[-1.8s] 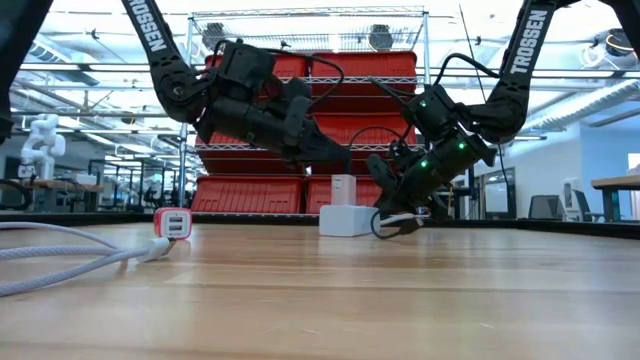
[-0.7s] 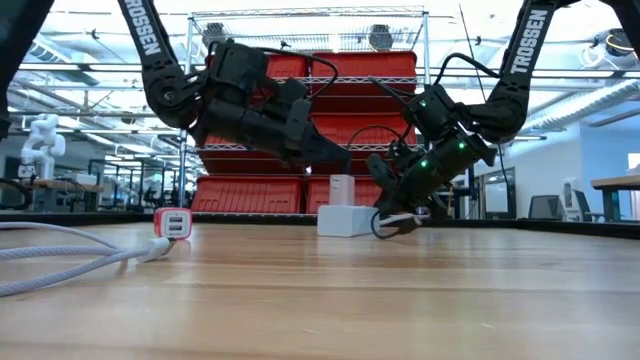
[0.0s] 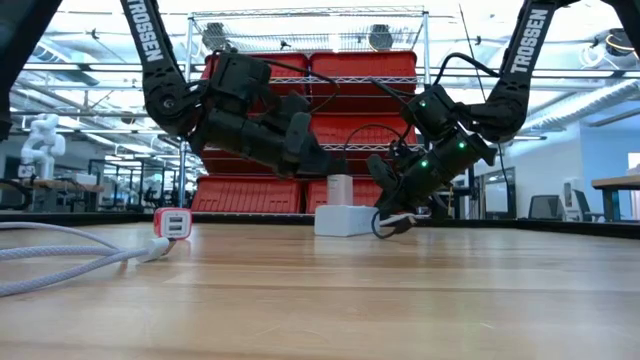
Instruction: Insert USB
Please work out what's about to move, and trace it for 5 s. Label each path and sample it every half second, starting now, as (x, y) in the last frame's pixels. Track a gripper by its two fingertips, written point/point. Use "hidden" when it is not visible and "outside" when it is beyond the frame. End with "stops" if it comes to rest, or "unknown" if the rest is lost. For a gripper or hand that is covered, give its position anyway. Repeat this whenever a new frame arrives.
white power strip with charger: (347, 221) (339, 211) (339, 220) (347, 220) (368, 221) (395, 222) (402, 222) (399, 221) (379, 219) (364, 220) (364, 220)
white USB charger: (340, 190) (333, 180) (328, 190) (339, 190) (361, 190) (389, 190) (396, 190) (390, 190) (369, 190) (355, 192) (355, 192)
black USB cable: (385, 175) (381, 173) (378, 171) (395, 159) (416, 151) (440, 166) (447, 170) (441, 171) (426, 176) stops
robot's left gripper: (337, 193)/(342, 190) (328, 161)/(333, 157) (293, 133)/(298, 128) (272, 124)/(275, 117) (267, 129)/(270, 122) (267, 131)/(270, 123) (264, 137)/(267, 131) stops
robot's right gripper: (370, 219)/(370, 219) (371, 221)/(371, 221) (368, 210)/(368, 210) (379, 172)/(382, 174) (413, 138)/(418, 140) (439, 163)/(453, 163) (456, 152)/(471, 147) (447, 105)/(447, 105) (407, 165)/(408, 165) (410, 96)/(410, 96) (357, 155)/(357, 155)

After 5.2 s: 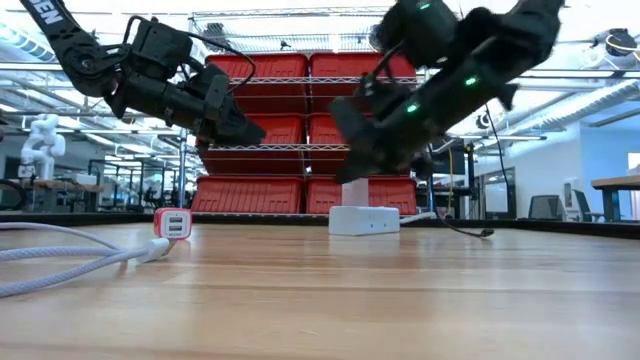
white power strip with charger: (364, 220) (395, 220) (411, 220) (418, 220) (451, 221) stops
white USB charger: (355, 192) (389, 193) (407, 194) (414, 194) (447, 195) stops
black USB cable: (422, 177) (435, 181) (443, 181) (450, 183) (478, 187) (481, 187) (484, 187) (486, 187) (492, 187) (502, 187) (506, 188)
robot's left gripper: (259, 142)/(263, 135) (253, 150)/(257, 144) (252, 151)/(257, 145) (252, 151)/(257, 145) (249, 158)/(254, 152) (249, 158)/(254, 152) (249, 158)/(254, 153) (249, 159)/(253, 154) (248, 161)/(253, 155) (248, 162)/(252, 156) (245, 168)/(249, 162)
robot's right gripper: (336, 179)/(336, 179) (386, 212)/(386, 212) (447, 193)/(447, 193) (392, 200)/(392, 200) (429, 209)/(429, 209) (437, 166)/(437, 166) (509, 216)/(509, 216) (491, 180)/(491, 180) (511, 218)/(526, 215) (585, 203)/(585, 203) (585, 202)/(608, 190)

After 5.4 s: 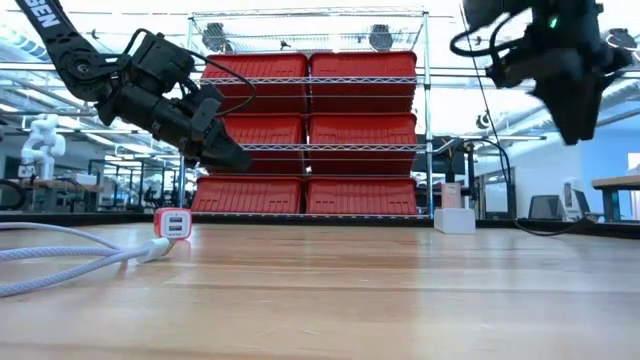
white power strip with empty outlets: hidden hidden hidden hidden (615, 240) (528, 234) (477, 230) (453, 229) (449, 229) stops
red and white USB charger: (173, 224) (173, 224) (173, 224) (173, 224) (173, 224) (173, 224) (173, 224) (173, 224) (173, 224) (167, 223) (160, 213)
robot's left gripper: (246, 167)/(250, 162) (257, 145)/(254, 136) (258, 144)/(253, 135) (256, 147)/(251, 139) (255, 150)/(249, 143) (258, 128)/(248, 123) (194, 131)/(168, 130) (166, 197)/(134, 202) (171, 196)/(138, 202) (187, 199)/(147, 207) (174, 226)/(144, 232)
robot's right gripper: (575, 142)/(590, 137) outside outside outside outside (500, 220)/(500, 220) (448, 218)/(448, 218) (442, 216)/(442, 216) stops

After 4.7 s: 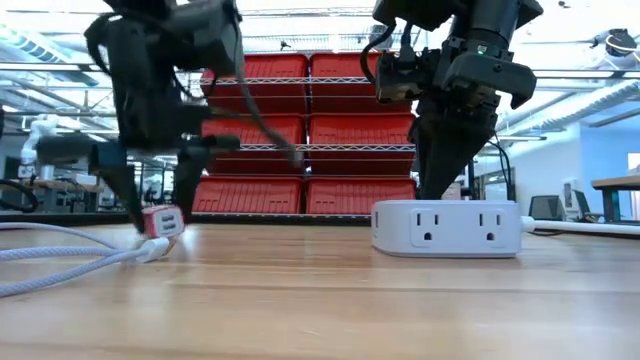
white power strip with empty outlets: (446, 229) (446, 229) (433, 229) (422, 229) (419, 228) (419, 228) (426, 228) (434, 229) (442, 229) (453, 230) (462, 230)
red and white USB charger: (163, 222) (167, 190) (229, 83) (295, 61) (341, 118) (378, 161) (377, 143) (376, 125) (358, 84) (343, 49) (345, 49)
robot's left gripper: (182, 222)/(141, 230) (184, 207)/(154, 212) (264, 50)/(231, 38) (329, 60)/(297, 49) (390, 157)/(379, 152) (392, 165)/(388, 162) (384, 179)/(381, 177) (386, 164)/(384, 159) (379, 68)/(375, 53) (359, 31)/(352, 12) (360, 30)/(353, 11)
robot's right gripper: (437, 215)/(437, 215) (439, 215)/(439, 215) (412, 205)/(412, 205) (407, 202)/(407, 202) (400, 198)/(400, 198) (402, 197)/(402, 197) (434, 141)/(435, 145) (443, 168)/(444, 169) (405, 126)/(412, 135) (353, 48)/(368, 67) (342, 40)/(350, 53)

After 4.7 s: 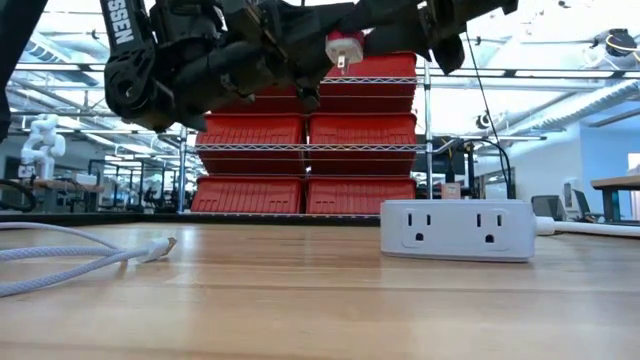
white power strip with empty outlets: (457, 230) (465, 230) (469, 230) (473, 231) (476, 231) (478, 231) (483, 231) (490, 232) (499, 232) (512, 233) (541, 233)
red and white USB charger: (345, 46) (345, 51) (356, 53) (367, 54) (386, 70) (431, 99) (444, 117) (437, 120) (438, 118) (438, 109) (436, 107)
robot's left gripper: (360, 29)/(353, 10) (360, 31)/(353, 12) (361, 32)/(354, 13) (337, 43)/(336, 42) (368, 60)/(354, 39) (367, 94)/(354, 74) (357, 114)/(348, 106) (405, 108)/(389, 106) (420, 92)/(397, 95) (428, 86)/(405, 95) (432, 84)/(409, 95)
robot's right gripper: (342, 29)/(356, 49) (343, 41)/(351, 53) (350, 55)/(358, 66) (380, 35)/(381, 49) (384, 67)/(385, 79) (441, 109)/(440, 120) (451, 132)/(440, 145) (445, 116)/(431, 132) (448, 109)/(434, 126) (449, 105)/(434, 123) (438, 93)/(423, 112)

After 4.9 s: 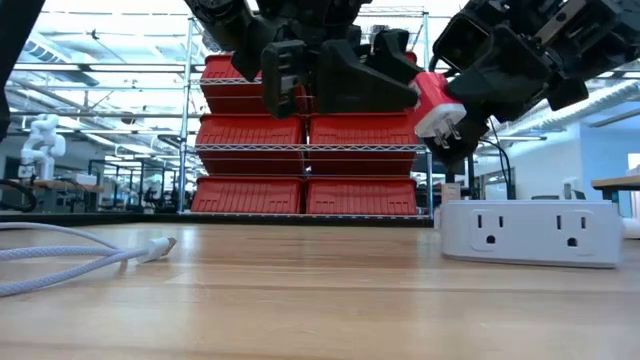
black USB cable: (510, 189) (510, 189) (510, 189) (510, 189) (510, 189) (508, 189) (507, 189) (506, 189) (505, 190) (501, 191) (496, 191)
white power strip with empty outlets: (531, 233) (582, 233) (625, 233) (632, 232) (636, 232) hidden hidden hidden hidden hidden hidden
red and white USB charger: (436, 105) (437, 117) (437, 131) (448, 160) (513, 222) (505, 222) (497, 223) (494, 223) (491, 222) (484, 222) (479, 222)
robot's left gripper: (432, 85)/(407, 95) (432, 98)/(415, 108) (431, 103)/(415, 110) (420, 130)/(405, 137) (396, 97)/(396, 97) (383, 113)/(383, 113) (375, 90)/(375, 90) (340, 99)/(340, 99) (340, 99)/(340, 99) (340, 101)/(340, 101) (339, 105)/(339, 105)
robot's right gripper: (441, 94)/(425, 112) (438, 102)/(424, 120) (418, 91)/(400, 126) (460, 75)/(441, 112) (616, 147)/(614, 148) outside (520, 174)/(520, 174) (488, 188)/(496, 186) (492, 210)/(506, 207) (485, 218)/(499, 217) (468, 211)/(485, 213)

